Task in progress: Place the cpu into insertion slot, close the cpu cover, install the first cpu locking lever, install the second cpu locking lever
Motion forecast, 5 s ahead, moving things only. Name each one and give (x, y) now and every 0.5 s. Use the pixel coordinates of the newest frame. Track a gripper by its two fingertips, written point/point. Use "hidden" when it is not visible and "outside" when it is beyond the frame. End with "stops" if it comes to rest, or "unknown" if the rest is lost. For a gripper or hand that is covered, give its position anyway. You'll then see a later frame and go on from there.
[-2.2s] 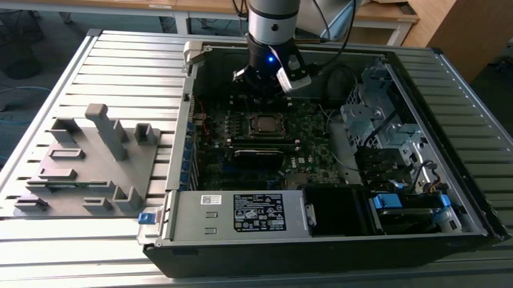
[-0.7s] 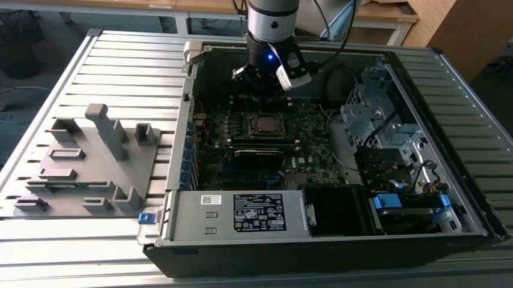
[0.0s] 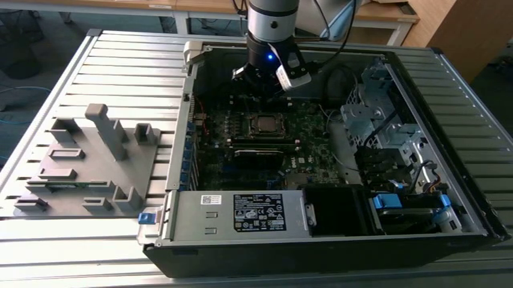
gripper: (263, 108)/(263, 108) (261, 108)/(261, 108) (259, 109)/(259, 109) (259, 109)/(258, 109) (259, 108)/(259, 108) (259, 106)/(259, 106) (259, 106)/(259, 106) (259, 106)/(258, 106) (257, 106)/(257, 106) (254, 106)/(253, 106) (250, 106)/(250, 106)

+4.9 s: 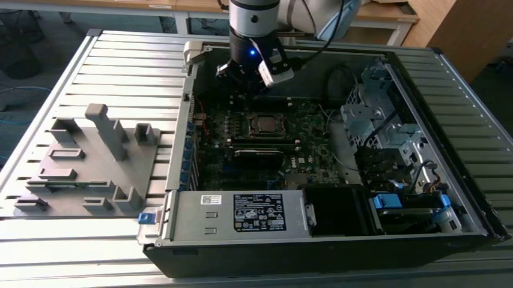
gripper: (251, 106)/(251, 106) (250, 106)/(249, 106) (249, 106)/(249, 106) (250, 104)/(250, 104) (250, 103)/(250, 103) (249, 103)/(249, 103) (247, 103)/(247, 103) (243, 103)/(243, 103) (240, 102)/(240, 102) (240, 99)/(240, 99) (240, 96)/(240, 96)

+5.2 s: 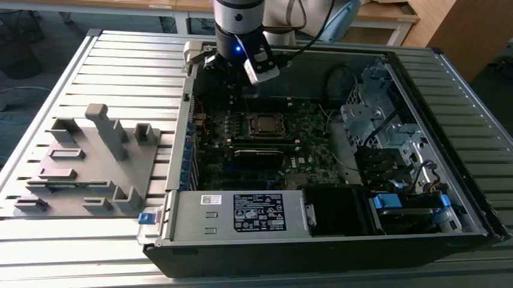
metal CPU locking lever: (245, 102) (245, 102) (245, 102) (245, 102) (245, 102) (245, 102) (245, 102) (248, 102) (255, 103) (262, 106) (262, 106)
gripper: (240, 96)/(240, 96) (239, 95)/(239, 95) (239, 92)/(239, 92) (239, 93)/(239, 93) (239, 93)/(239, 93) (239, 94)/(239, 94) (242, 94)/(242, 94) (247, 94)/(247, 94) (252, 94)/(252, 94) stops

